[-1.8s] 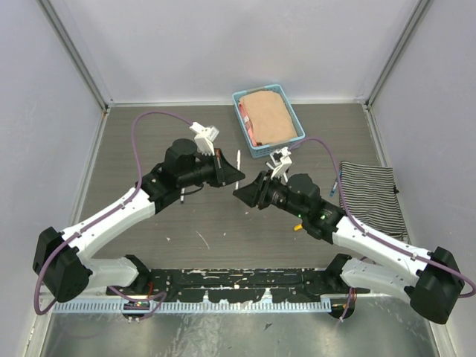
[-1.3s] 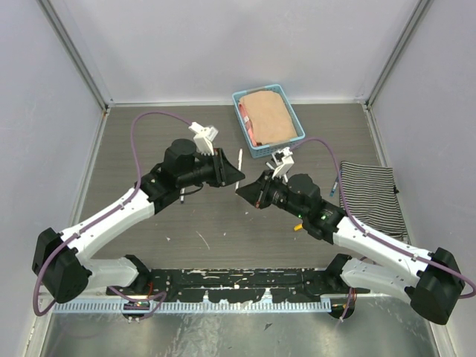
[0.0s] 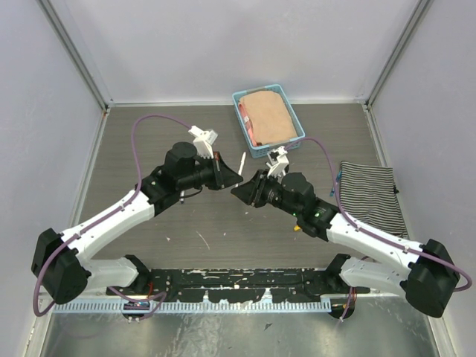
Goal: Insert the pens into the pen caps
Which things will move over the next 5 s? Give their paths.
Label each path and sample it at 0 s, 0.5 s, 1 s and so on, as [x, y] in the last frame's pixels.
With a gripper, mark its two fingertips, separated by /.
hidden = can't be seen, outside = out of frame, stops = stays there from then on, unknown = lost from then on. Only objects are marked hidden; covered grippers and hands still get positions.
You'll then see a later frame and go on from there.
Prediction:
white pen with orange end: [240, 174] [235, 173] [230, 171] [217, 171] [205, 174] [203, 178] [196, 174] [191, 169] [188, 167] [188, 166] [203, 171]
orange pen cap: [300, 226] [300, 226] [300, 226] [300, 226] [300, 226] [300, 226] [300, 226] [300, 226] [300, 226] [296, 221] [286, 203]
robot's left gripper: [241, 178]/[241, 178] [239, 178]/[243, 178] [237, 181]/[237, 181] [213, 174]/[213, 174] [203, 180]/[203, 180] [200, 184]/[200, 184] [195, 178]/[195, 178] [193, 176]/[193, 176] [188, 173]/[188, 173] [190, 173]/[190, 173] [201, 173]/[201, 173]
robot's right gripper: [233, 189]/[236, 189] [233, 189]/[235, 189] [233, 190]/[243, 188] [274, 196]/[290, 202] [293, 207]/[313, 221] [298, 214]/[313, 227] [296, 218]/[308, 229] [297, 221]/[307, 230] [299, 224]/[304, 229] [297, 222]/[300, 224] [287, 201]/[289, 202]

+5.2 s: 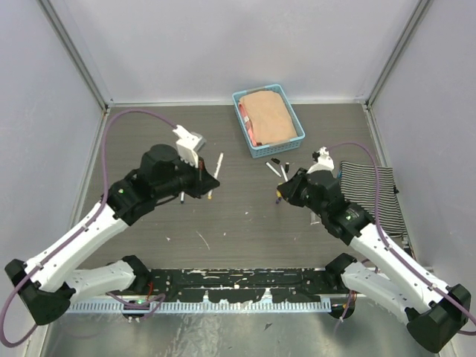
white pen with orange end: [216, 176] [253, 195] [257, 194] stops
orange pen cap: [280, 191] [271, 162] [273, 157] [273, 158] [272, 161] [272, 161] [272, 161] [272, 163] [271, 166] stops
robot's left gripper: [217, 182]/[217, 182] [254, 200]/[254, 200] [257, 200]/[257, 200] stops
robot's right gripper: [280, 187]/[282, 187] [272, 158]/[274, 159] [274, 154]/[275, 154] [274, 156]/[276, 156] [273, 158]/[274, 158] [273, 158]/[274, 158] [274, 158]/[275, 158] [273, 161]/[274, 161] [272, 163]/[273, 163] [269, 166]/[271, 166] [270, 169]/[277, 170]

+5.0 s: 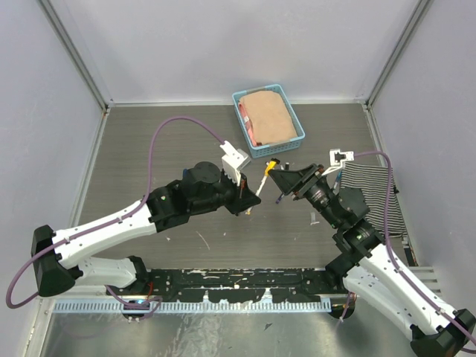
white pen with orange end: [257, 193] [257, 193] [257, 193] [257, 193] [258, 193] [259, 196] [258, 202] [253, 208] [241, 199] [229, 189] [220, 183]
orange pen cap: [269, 168] [268, 169] [268, 169] [267, 171] [267, 174] [268, 177] [268, 185] [263, 192] [249, 182] [235, 171] [225, 166]
robot's left gripper: [259, 199]/[259, 199] [259, 198]/[259, 198] [259, 198]/[259, 198] [259, 198]/[259, 198] [259, 198]/[259, 198] [262, 198]/[262, 198] [259, 207]/[259, 207] [254, 213]/[254, 213] [257, 188]/[257, 188] [237, 191]/[237, 191] [217, 192]/[217, 192]
robot's right gripper: [270, 169]/[277, 170] [269, 158]/[278, 161] [267, 158]/[269, 159] [265, 161]/[267, 161] [264, 164]/[265, 164] [265, 165]/[267, 165] [262, 178]/[264, 178] [259, 184]/[262, 184] [246, 173]/[259, 172] [253, 156]/[269, 156] [271, 169]/[283, 172]

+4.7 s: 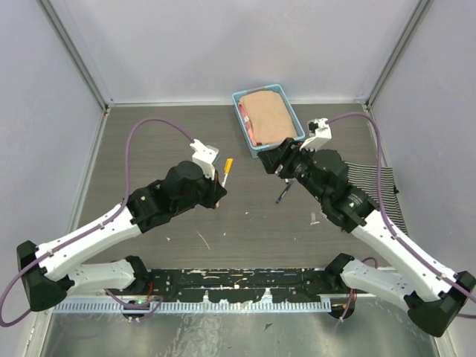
white pen with orange end: [223, 184] [217, 182] [209, 182] [205, 183] [205, 182] [201, 182] [197, 184] stops
orange pen cap: [228, 166] [221, 165] [217, 165] hidden hidden hidden hidden hidden hidden hidden [195, 172]
robot's left gripper: [224, 190]/[224, 190] [215, 186]/[215, 186] [210, 187]/[210, 187] [205, 189]/[205, 189] [206, 185]/[206, 185] [201, 187]/[201, 187] [197, 190]/[197, 190] [194, 189]/[195, 189] [192, 188]/[196, 188] [191, 188]/[197, 188] [190, 165]/[199, 165]
robot's right gripper: [260, 152]/[274, 153] [274, 180]/[286, 183] [281, 190]/[295, 193] [284, 192]/[297, 196] [284, 192]/[298, 196] [283, 193]/[298, 196] [284, 193]/[298, 196] [284, 194]/[298, 197] [284, 195]/[298, 198] [284, 195]/[298, 199] [290, 191]/[306, 196]

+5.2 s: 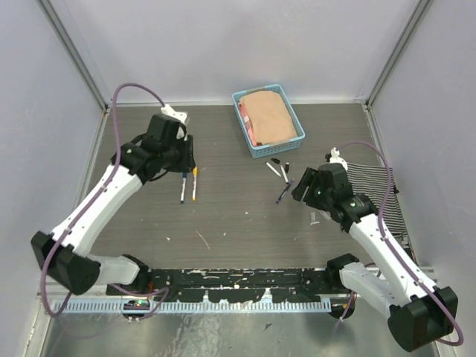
purple pen: [285, 191] [285, 191] [285, 191] [285, 191] [286, 191] [288, 193] [273, 191] [258, 189] [254, 187] [252, 185] [249, 183]
robot's left gripper: [184, 164]/[194, 165] [183, 175]/[192, 177] [180, 175]/[189, 177] [178, 174]/[188, 176] [178, 174]/[187, 175] [175, 173]/[186, 175] [192, 176]/[202, 178] [233, 182]/[244, 187] [242, 190]/[253, 194] [248, 192]/[253, 194] [252, 190]/[252, 190]
robot's right gripper: [294, 192]/[310, 198] [290, 186]/[303, 192] [286, 183]/[297, 188] [286, 186]/[293, 189] [286, 188]/[290, 190] [289, 190]/[291, 191] [293, 188]/[295, 189] [260, 184]/[262, 185] [255, 177]/[256, 178] [252, 177]/[253, 178] [251, 179]/[255, 181]

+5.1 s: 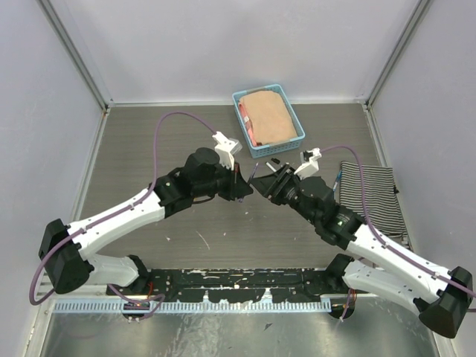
purple pen: [249, 182] [236, 176] [221, 169] [206, 162] [203, 160] [202, 160] [202, 159] [201, 159] [201, 160] [200, 160] [216, 179]
clear pen cap: hidden hidden hidden [313, 217] [312, 217] [310, 217] [308, 217] [298, 218] [286, 218] [273, 219] [264, 207]
robot's left gripper: [251, 190]/[251, 190] [224, 174]/[224, 174] [210, 168]/[210, 168] [206, 168]/[206, 168] [205, 168]/[205, 168] [204, 168]/[204, 168] [204, 167]/[204, 167] [203, 167]/[203, 167] [202, 168]/[202, 168] [202, 167]/[202, 167] [206, 173]/[206, 173]
robot's right gripper: [252, 179]/[257, 182] [267, 181]/[277, 183] [282, 187]/[294, 188] [301, 206]/[314, 209] [307, 209]/[319, 213] [305, 213]/[316, 217] [307, 215]/[311, 217] [289, 217]/[293, 218] [270, 216]/[276, 216] [270, 216]/[274, 216] [266, 209]/[270, 209]

